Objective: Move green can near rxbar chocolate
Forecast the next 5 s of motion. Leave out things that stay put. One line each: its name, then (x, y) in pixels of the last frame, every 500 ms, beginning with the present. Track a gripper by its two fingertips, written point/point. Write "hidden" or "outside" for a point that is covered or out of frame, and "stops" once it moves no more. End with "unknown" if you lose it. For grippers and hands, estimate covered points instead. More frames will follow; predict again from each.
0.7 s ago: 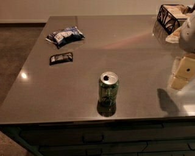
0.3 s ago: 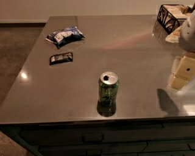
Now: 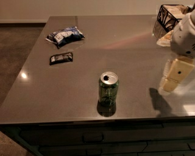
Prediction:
green soda can: (108, 89) (108, 89) (108, 89) (108, 89) (106, 86) (102, 82) (93, 72) (82, 62) (74, 57) (69, 54) (67, 55)
robot gripper with beige fingers: (163, 93)/(158, 43) (140, 101)/(137, 51) (119, 107)/(119, 57) (108, 104)/(110, 62) (101, 97)/(103, 65) (96, 87)/(98, 66) (85, 75)/(88, 59) (73, 63)/(77, 49) (66, 58)/(70, 45) (60, 55)/(65, 43) (58, 56)/(62, 44)

